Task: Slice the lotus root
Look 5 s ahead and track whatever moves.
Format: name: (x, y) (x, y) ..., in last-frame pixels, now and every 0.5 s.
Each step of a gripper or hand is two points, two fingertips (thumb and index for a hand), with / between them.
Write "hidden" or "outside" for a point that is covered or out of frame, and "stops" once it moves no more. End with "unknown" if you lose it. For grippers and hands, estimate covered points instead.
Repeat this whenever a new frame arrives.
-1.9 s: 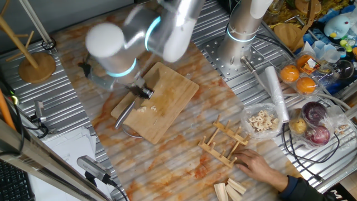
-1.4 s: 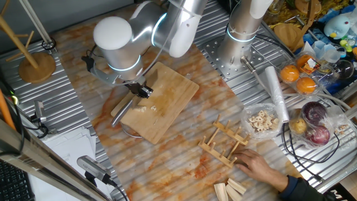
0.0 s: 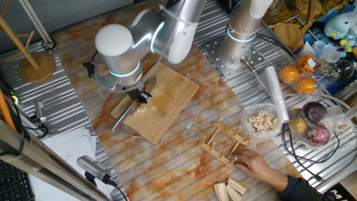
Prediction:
steel kitchen knife: (134, 102) (134, 101) (134, 100) (133, 98) (131, 99) (130, 102) (129, 101) (128, 98) (127, 95) (126, 97) (125, 99)
gripper: (140, 103)/(140, 102) (141, 103)/(141, 103) (140, 96)/(140, 96) (138, 98)/(138, 98) (137, 99)/(137, 99) (136, 103)/(136, 102) (136, 100)/(136, 99) (135, 95)/(135, 95) (135, 96)/(135, 96) (134, 98)/(134, 98) (133, 100)/(133, 100)

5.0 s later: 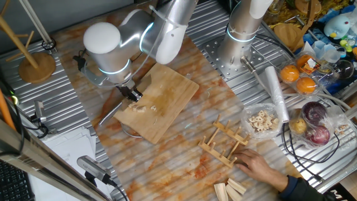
steel kitchen knife: (125, 99) (126, 94) (131, 99) (135, 103) (137, 104) (139, 105) (140, 105) (141, 105) (141, 99) stops
gripper: (133, 100)/(133, 100) (135, 94)/(135, 94) (138, 99)/(137, 99) (140, 103)/(140, 103) (142, 104)/(142, 104) (142, 104)/(142, 104) (143, 105)/(143, 105) (144, 105)/(143, 104) (144, 100)/(144, 100) (143, 98)/(143, 98) (141, 100)/(141, 100)

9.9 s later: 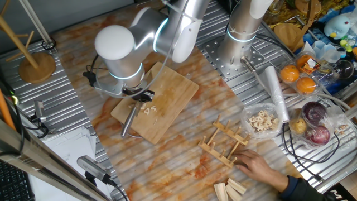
steel kitchen knife: (140, 102) (141, 103) (143, 102) (143, 102) (145, 101) (146, 100) (146, 97) (144, 97) (136, 101) (134, 103) (134, 103)
gripper: (142, 102)/(142, 102) (144, 103)/(143, 103) (145, 102)/(144, 102) (145, 101)/(145, 101) (146, 100)/(146, 100) (148, 101)/(147, 101) (147, 97)/(147, 97) (147, 96)/(147, 96) (139, 100)/(139, 100) (137, 102)/(137, 102) (137, 102)/(137, 101)

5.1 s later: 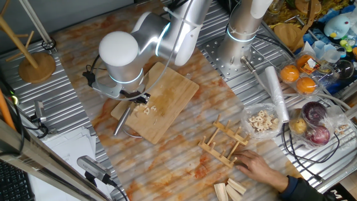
steel kitchen knife: (134, 103) (134, 103) (133, 103) (133, 102) (134, 101) (135, 100) (135, 96) (136, 96) (141, 98) (152, 105) (156, 108)
gripper: (137, 102)/(137, 102) (137, 102)/(137, 102) (137, 102)/(137, 102) (137, 101)/(137, 101) (138, 100)/(138, 100) (138, 101)/(138, 101) (138, 97)/(138, 97) (139, 96)/(139, 96) (145, 97)/(145, 97) (161, 107)/(161, 107) (163, 109)/(163, 109)

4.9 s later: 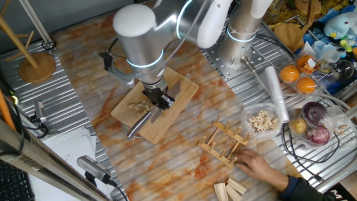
steel kitchen knife: (156, 108) (156, 109) (157, 110) (175, 118) (182, 123) (185, 125) (189, 128) (189, 129) (188, 130) (187, 130) (185, 133)
wooden peg rack: (224, 142) (224, 142) (224, 142) (224, 144) (218, 142) (211, 139) (205, 136) (202, 143) (199, 147) stops
hand on the right: (237, 165)/(233, 155) (240, 157)/(237, 148) (247, 148)/(247, 139) (246, 148)/(248, 140) (238, 150)/(239, 143) (229, 152)/(230, 145) (220, 154)/(220, 147) (209, 163)/(208, 156) (201, 168)/(200, 161) (206, 168)/(203, 162) (220, 166)/(217, 161)
gripper: (163, 109)/(163, 109) (162, 110)/(162, 109) (163, 110)/(162, 109) (183, 117)/(182, 117) (195, 125)/(195, 125) (195, 125)/(195, 125) (195, 125)/(194, 125) (194, 127)/(193, 127) (193, 127)/(193, 127) (193, 128)/(193, 127) (190, 130)/(190, 130)

